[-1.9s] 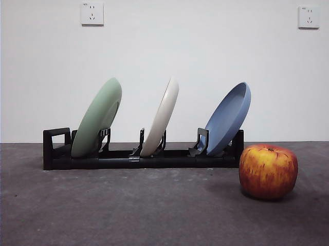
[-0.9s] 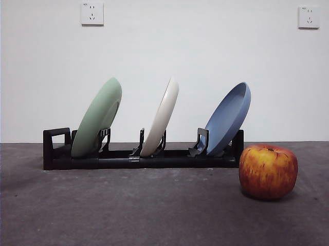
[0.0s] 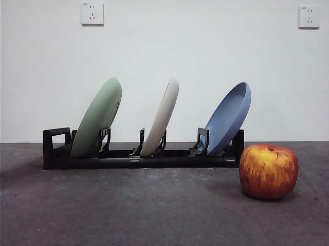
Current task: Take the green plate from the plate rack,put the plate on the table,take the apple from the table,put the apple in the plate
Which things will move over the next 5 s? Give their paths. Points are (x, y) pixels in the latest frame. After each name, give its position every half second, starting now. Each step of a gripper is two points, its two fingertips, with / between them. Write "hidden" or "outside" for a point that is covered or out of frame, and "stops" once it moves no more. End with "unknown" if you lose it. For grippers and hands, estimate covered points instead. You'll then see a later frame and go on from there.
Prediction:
green plate: (97, 117) (97, 117) (97, 117) (97, 117) (97, 117) (97, 114) (99, 87) (100, 4) hidden (23, 72) (79, 178)
black plate rack: (143, 153) (143, 153) (143, 153) (143, 153) (143, 153) (141, 153) (136, 153) stops
left gripper: outside outside outside (94, 57)/(127, 49) (98, 84)/(123, 82) (107, 80)/(118, 82) (113, 77)/(119, 80) outside outside (25, 55)/(33, 61) (116, 168)/(127, 178)

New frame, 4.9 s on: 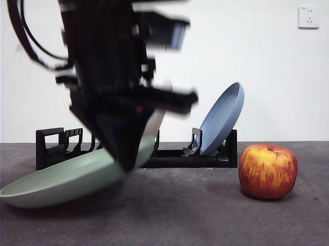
green plate: (79, 175) (78, 187) stops
red-yellow apple: (268, 171) (268, 171) (268, 171) (268, 171) (268, 171) (262, 160) (238, 119) (118, 56) (99, 137) (88, 165) (86, 167)
left gripper: (118, 162)/(127, 172) (112, 178)/(129, 191) (108, 149)/(142, 161) outside outside outside outside outside outside outside outside
right gripper: outside outside outside outside (288, 103)/(322, 117) (233, 146)/(293, 157) (216, 111)/(264, 119) (96, 46)/(141, 67) (75, 135)/(125, 136) (62, 165)/(116, 162) (56, 167)/(116, 165)

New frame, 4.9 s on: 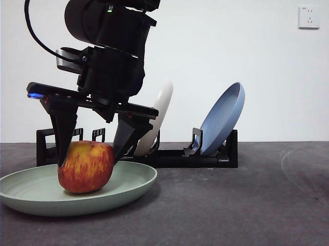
right gripper: (60, 167)/(114, 163) (55, 145)/(122, 148) (67, 91)/(132, 101) outside outside outside outside outside outside outside outside

